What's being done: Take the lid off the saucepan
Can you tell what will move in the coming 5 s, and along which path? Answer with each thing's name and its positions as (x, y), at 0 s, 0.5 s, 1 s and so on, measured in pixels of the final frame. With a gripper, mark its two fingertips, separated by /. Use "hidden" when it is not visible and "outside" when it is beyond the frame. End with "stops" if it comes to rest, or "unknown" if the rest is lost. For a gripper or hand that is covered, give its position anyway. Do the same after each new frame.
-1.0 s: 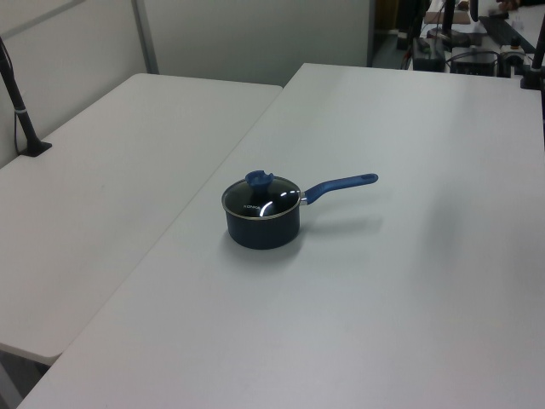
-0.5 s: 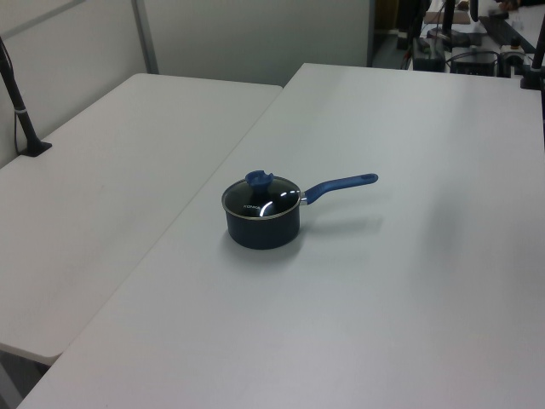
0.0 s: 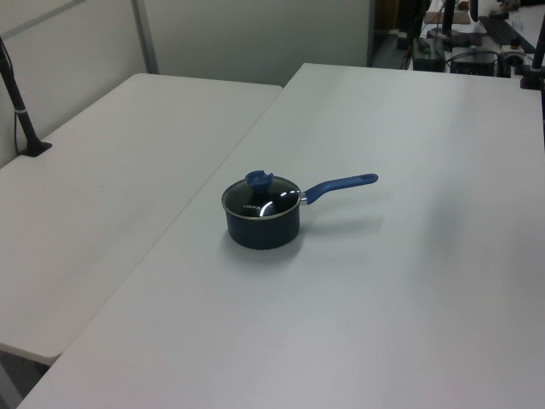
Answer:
glass lid with blue knob: (261, 196) (261, 196) (261, 196) (261, 196) (261, 196) (261, 196) (261, 196) (261, 196) (260, 196) (269, 175) (336, 118)
gripper: (410, 37)/(397, 50) (410, 38)/(397, 51) (395, 43)/(386, 57) (344, 83)/(319, 92) (299, 131)/(268, 140) (271, 154)/(237, 158) (267, 161)/(234, 170) (266, 174)/(236, 186) (259, 176)/(239, 186) (263, 155)/(242, 164) (331, 98)/(315, 109)

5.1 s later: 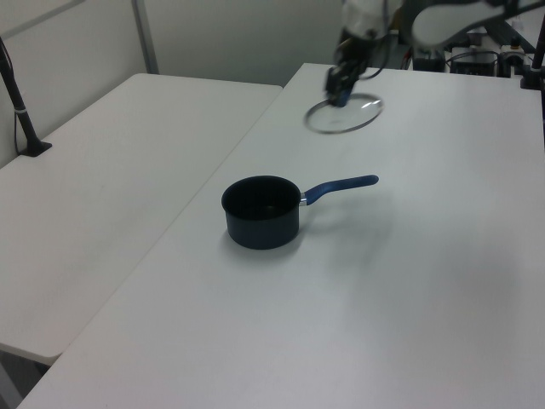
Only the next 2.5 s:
glass lid with blue knob: (343, 112) (405, 120) (427, 153) (423, 171) (421, 178) (421, 178)
gripper: (340, 93)/(325, 105) (407, 101)/(398, 115) (421, 144)/(414, 158) (421, 151)/(413, 167) (422, 101)/(407, 118) (424, 46)/(401, 56)

